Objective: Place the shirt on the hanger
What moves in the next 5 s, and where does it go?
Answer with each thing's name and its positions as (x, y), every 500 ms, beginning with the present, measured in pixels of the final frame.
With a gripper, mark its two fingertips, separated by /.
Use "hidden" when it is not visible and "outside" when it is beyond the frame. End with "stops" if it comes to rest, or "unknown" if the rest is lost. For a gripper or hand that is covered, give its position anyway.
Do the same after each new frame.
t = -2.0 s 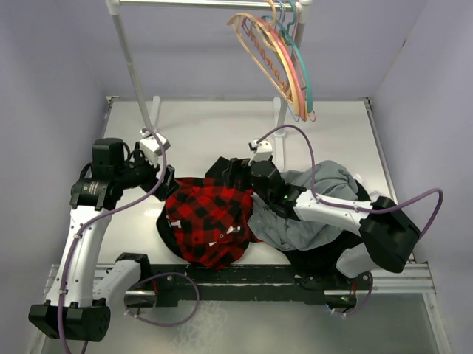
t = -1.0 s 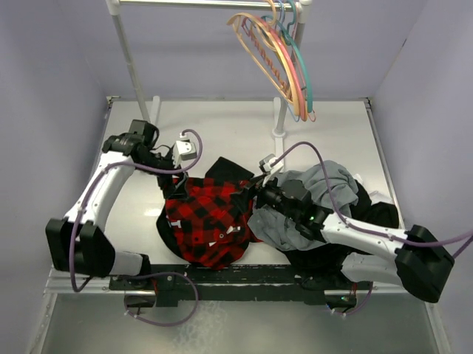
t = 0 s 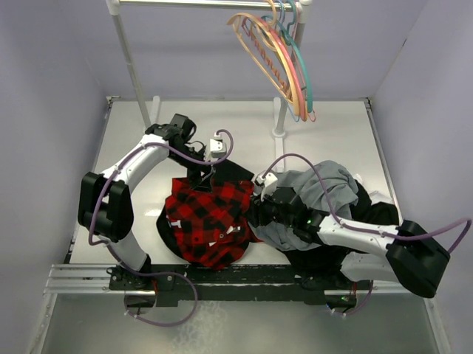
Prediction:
red and black plaid shirt: (211, 220) (211, 220) (209, 218) (209, 218) (209, 216) (210, 211) (209, 203) (208, 200) (208, 199) (208, 190) (207, 142)
robot's left gripper: (213, 176)/(213, 193) (214, 180)/(214, 197) (222, 180)/(217, 196) (225, 187)/(218, 201) (225, 198)/(225, 198) (209, 182)/(209, 182) (195, 163)/(195, 163) (193, 158)/(193, 158) (193, 156)/(193, 156) (195, 153)/(195, 153) (173, 89)/(173, 89)
robot's right gripper: (243, 214)/(252, 208) (241, 211)/(242, 211) (238, 194)/(238, 194) (240, 193)/(240, 193) (239, 192)/(241, 190) (240, 198)/(257, 181) (238, 211)/(251, 192) (222, 204)/(232, 185) (222, 196)/(231, 180) (220, 181)/(220, 181) (226, 96)/(226, 96)

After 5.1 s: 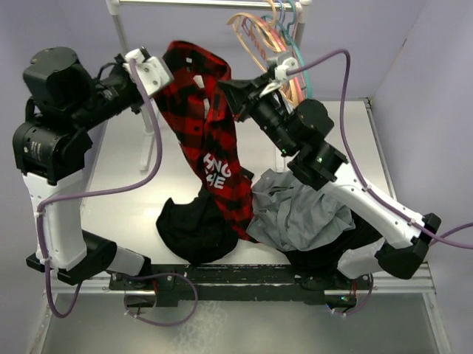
red and black plaid shirt: (206, 129) (178, 107) (183, 157) (181, 186) (176, 194) (177, 197) (181, 218) (180, 216) (180, 212) stops
robot's left gripper: (161, 69)/(161, 69) (114, 22)/(114, 23) (178, 112)/(178, 112) (179, 157)/(179, 158) (162, 164)/(162, 164) (141, 159)/(141, 159) (172, 177)/(172, 177) (187, 175)/(187, 175) (179, 164)/(179, 164) (182, 164)/(182, 164) (179, 158)/(179, 158)
robot's right gripper: (221, 79)/(221, 79) (208, 33)/(208, 32) (194, 112)/(194, 112) (216, 157)/(216, 157) (207, 190)/(207, 190) (216, 183)/(216, 182) (222, 215)/(222, 215) (229, 190)/(229, 190) (207, 183)/(232, 178) (240, 201)/(258, 192) (227, 245)/(246, 223)

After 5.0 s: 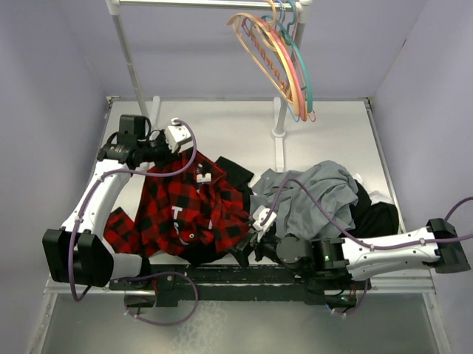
red and black plaid shirt: (181, 210) (181, 209) (181, 208) (181, 208) (182, 207) (186, 204) (187, 186) (188, 168) (204, 215) (205, 217) (207, 218)
robot's left gripper: (179, 157)/(179, 157) (178, 156)/(178, 156) (178, 154)/(178, 154) (178, 154)/(178, 154) (179, 155)/(179, 155) (176, 156)/(176, 156) (159, 104)/(159, 105) (146, 109)/(146, 109) (173, 188)/(173, 188) (167, 187)/(167, 187) (158, 169)/(169, 192)
robot's right gripper: (227, 246)/(246, 223) (217, 242)/(238, 224) (214, 245)/(231, 230) (223, 238)/(223, 238) (249, 200)/(250, 200) (271, 180)/(271, 180) (268, 121)/(268, 121) (258, 157)/(258, 157) (252, 230)/(252, 230) (248, 240)/(256, 235) (230, 214)/(251, 196)

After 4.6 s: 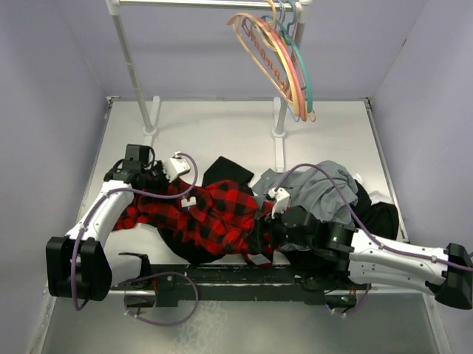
robot's left gripper: (164, 187)/(164, 187) (159, 157)/(172, 181) (174, 115)/(190, 136) (191, 60)/(216, 75) (205, 43)/(231, 50) (213, 34)/(240, 41) (230, 41)/(253, 52) (251, 50)/(264, 77) (234, 46)/(239, 76) (235, 23)/(241, 53) (250, 12)/(256, 39)
robot's right gripper: (245, 238)/(261, 228) (230, 209)/(252, 192) (255, 121)/(286, 105) (291, 45)/(326, 35) (283, 47)/(314, 37) (281, 51)/(310, 41) (277, 53)/(305, 43) (273, 57)/(300, 46) stops

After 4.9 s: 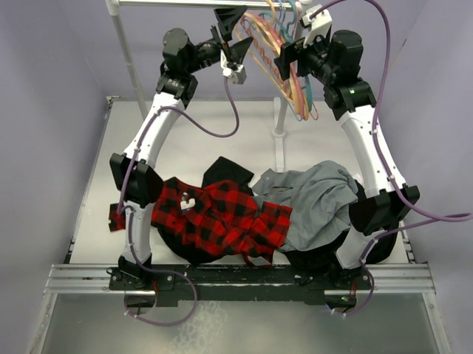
robot's left gripper: (246, 7)/(252, 36) (259, 19)/(263, 43) (261, 22)/(264, 44) (258, 24)/(260, 46) (254, 18)/(258, 40) (253, 17)/(256, 40) (251, 18)/(254, 41) (249, 17)/(253, 40) (247, 19)/(251, 41) (238, 39)/(239, 43) (214, 36)/(220, 72)
robot's right gripper: (276, 59)/(303, 45) (276, 58)/(300, 45) (279, 64)/(303, 52) (270, 38)/(291, 25) (249, 54)/(264, 47) (254, 51)/(269, 46) (257, 55)/(271, 50) (265, 56)/(275, 53) (268, 58)/(273, 57) (263, 76)/(279, 69) (270, 59)/(288, 51)

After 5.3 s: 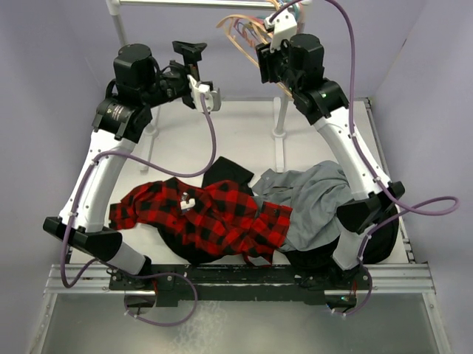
light orange plastic hanger: (266, 53) (265, 51) (265, 49) (265, 50) (269, 55) (268, 55) (253, 52) (245, 56) (233, 61) stops
white clothes rack: (212, 66) (212, 66) (213, 66) (213, 66) (212, 66) (212, 66) (212, 66) (212, 69) (211, 74) stops
robot's left gripper: (205, 45)/(211, 82) (203, 53)/(208, 88) (204, 56)/(207, 90) (204, 57)/(207, 91) (205, 59)/(207, 93) (205, 60)/(206, 94) (204, 59)/(206, 93) (194, 53)/(200, 87) (172, 52)/(187, 86) (182, 42)/(195, 73) (197, 35)/(210, 67)
robot's right gripper: (261, 62)/(278, 54) (259, 62)/(283, 51) (265, 58)/(290, 47) (268, 60)/(292, 48) (272, 56)/(295, 44) (271, 55)/(284, 48) (278, 52)/(280, 51) (271, 58)/(273, 56) (259, 61)/(261, 59) (256, 61)/(258, 59) (255, 59)/(257, 57)

